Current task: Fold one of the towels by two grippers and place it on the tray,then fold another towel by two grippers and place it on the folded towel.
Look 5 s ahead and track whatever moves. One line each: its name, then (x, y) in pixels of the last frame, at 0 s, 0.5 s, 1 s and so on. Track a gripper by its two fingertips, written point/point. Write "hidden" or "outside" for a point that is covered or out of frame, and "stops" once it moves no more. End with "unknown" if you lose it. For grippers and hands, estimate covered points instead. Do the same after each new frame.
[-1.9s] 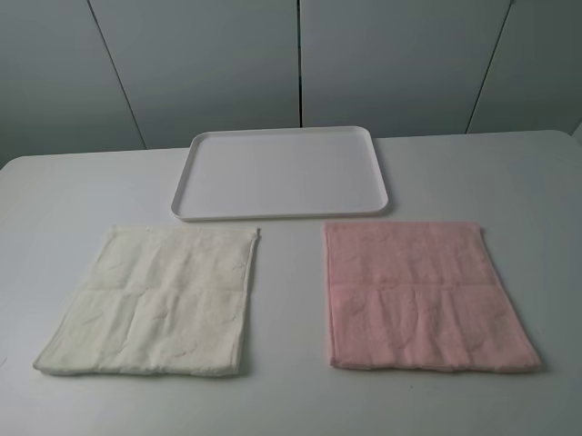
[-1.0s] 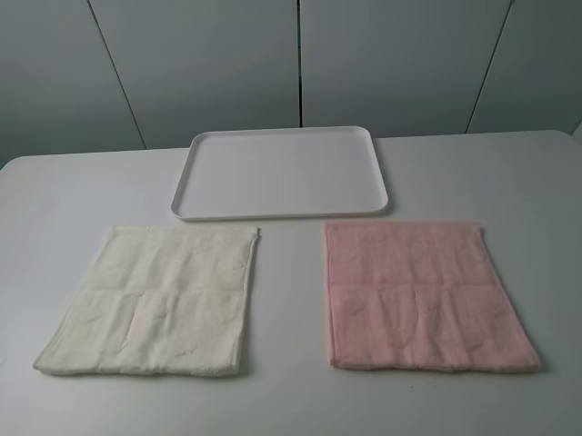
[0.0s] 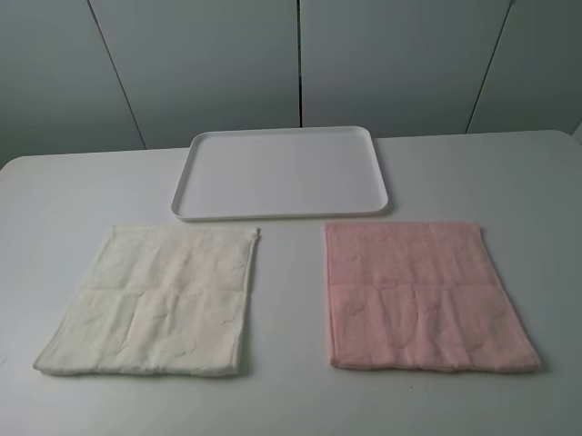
left gripper: outside outside outside (60, 314)/(51, 253) (61, 360)/(57, 308) (38, 391)/(45, 341) (28, 404)/(40, 355) (33, 403)/(44, 355) stops
right gripper: outside outside outside (344, 208)/(326, 287) (292, 294)/(291, 362) (260, 336)/(264, 394) (240, 332)/(239, 383) (239, 332)/(238, 383) (236, 335)/(235, 386) (226, 350)/(224, 401) (216, 366)/(213, 415)

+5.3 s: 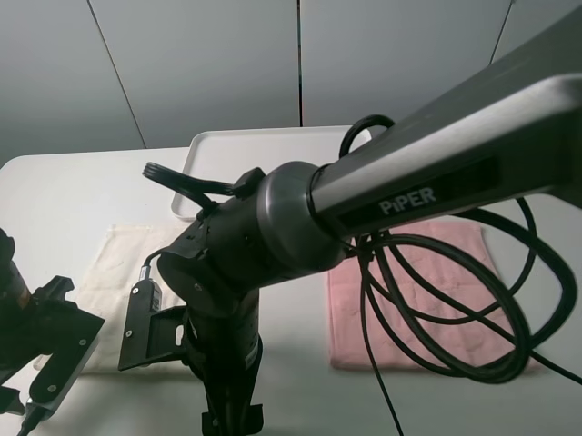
cream towel: (156, 302) (157, 304) (160, 307) (165, 308) (171, 306) (180, 295) (189, 281) (195, 266) (198, 256) (200, 250) (208, 249)
left gripper: (36, 402)/(47, 356) (36, 402)/(47, 356) (37, 401)/(48, 356) (47, 385)/(53, 355) (63, 357)/(63, 348) (77, 338)/(77, 329) (87, 308)/(87, 300) (95, 273)/(95, 266) (104, 246)/(103, 240) (114, 227)/(112, 221) (119, 228)/(125, 221)
right gripper: (211, 374)/(207, 423) (212, 377)/(209, 404) (212, 380)/(211, 389) (210, 380)/(209, 388) (211, 374)/(210, 383) (216, 349)/(216, 356) (230, 317)/(230, 324) (246, 282)/(246, 288) (257, 247)/(257, 253) (266, 223)/(267, 229) (268, 228)/(286, 223)

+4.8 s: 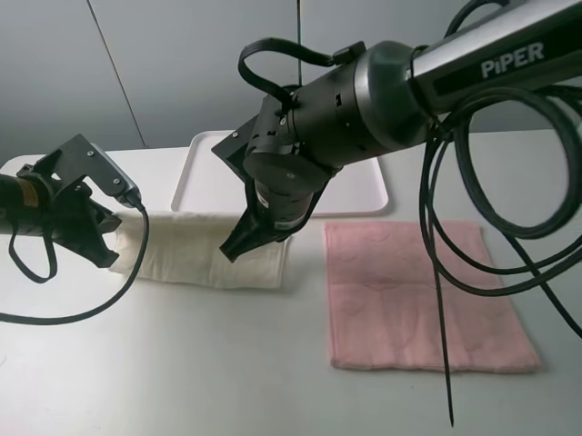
cream towel: (202, 250) (221, 249) (221, 249) (221, 250) (219, 252) (216, 253) stops
left gripper: (122, 223)/(120, 218) (114, 238)/(136, 226) (99, 233)/(139, 233) (103, 242)/(147, 248) (100, 254)/(144, 260) (92, 252)/(136, 257) (98, 252)/(142, 257) (101, 259)/(143, 263) (98, 262)/(141, 268) stops
right gripper: (271, 221)/(273, 227) (261, 242)/(314, 216) (264, 255)/(325, 223) (269, 263)/(327, 229) (270, 264)/(329, 231) (271, 263)/(332, 234) (272, 260)/(332, 231) (272, 261)/(332, 231) (260, 258)/(321, 232) (253, 259)/(313, 240) (254, 256)/(313, 243)

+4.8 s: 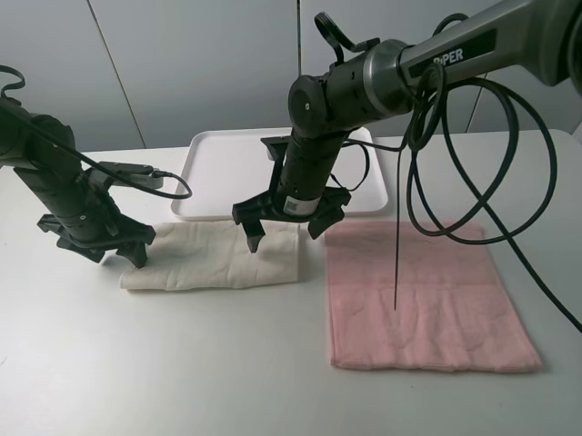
cream towel: (215, 255) (215, 255) (215, 255) (214, 255) (209, 253) (193, 254) (181, 256) (173, 258) (172, 259) stops
left gripper: (98, 263)/(141, 268) (98, 263)/(141, 268) (98, 263)/(141, 268) (98, 263)/(141, 268) (98, 263)/(141, 268) (98, 263)/(141, 268) (98, 263)/(141, 268) (98, 263)/(141, 268) (98, 263)/(141, 268) (96, 259)/(139, 264) (92, 253)/(136, 259)
right gripper: (253, 253)/(314, 239) (255, 260)/(312, 246) (272, 257)/(297, 252) (273, 256)/(286, 251) (267, 241)/(274, 237) (235, 230)/(242, 227) (202, 231)/(210, 227) (170, 238)/(178, 236) (160, 238)/(168, 238) (156, 239)/(164, 240) (155, 240)/(162, 241)

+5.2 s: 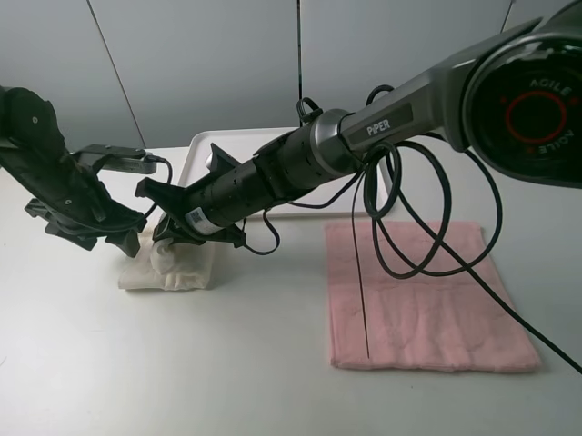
left gripper: (91, 251)/(135, 257) (76, 217)/(121, 224) (58, 185)/(104, 189) (55, 180)/(101, 183) stops
right gripper: (155, 240)/(162, 242) (149, 237)/(164, 243) (137, 232)/(169, 247) (138, 221)/(172, 241) (165, 231)/(201, 247) (190, 213)/(225, 228) (197, 232)/(232, 245) (191, 241)/(226, 252) (175, 245)/(208, 256) (172, 251)/(202, 260) (181, 256)/(191, 260)

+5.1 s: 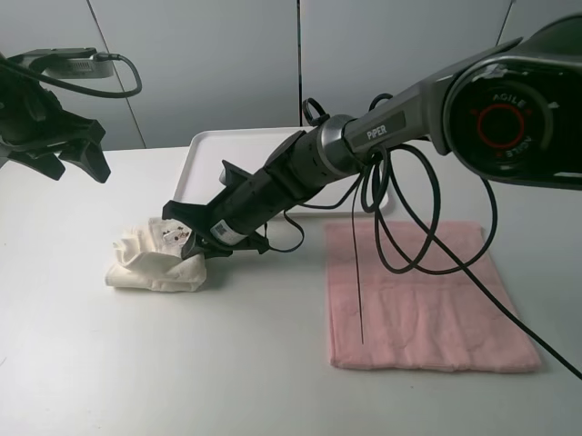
cream towel: (158, 254) (136, 219) (211, 169) (259, 159) (287, 156) (292, 161) stops
left gripper: (58, 180)/(104, 183) (58, 181)/(104, 183) (57, 183)/(103, 186) (57, 183)/(103, 186) (57, 183)/(103, 186) (59, 184)/(102, 189) (62, 184)/(101, 196) (133, 196)/(160, 209) (199, 245)/(229, 257) (265, 312)/(296, 311) (293, 350)/(321, 341)
right gripper: (183, 257)/(189, 260) (155, 213)/(162, 214) (225, 163)/(232, 163) (273, 153)/(280, 153) (293, 146)/(311, 150) (299, 138)/(348, 141) (346, 125)/(398, 106) (417, 198)/(465, 178) (499, 238)/(502, 284) (532, 276)/(532, 333) (537, 318)/(541, 372)

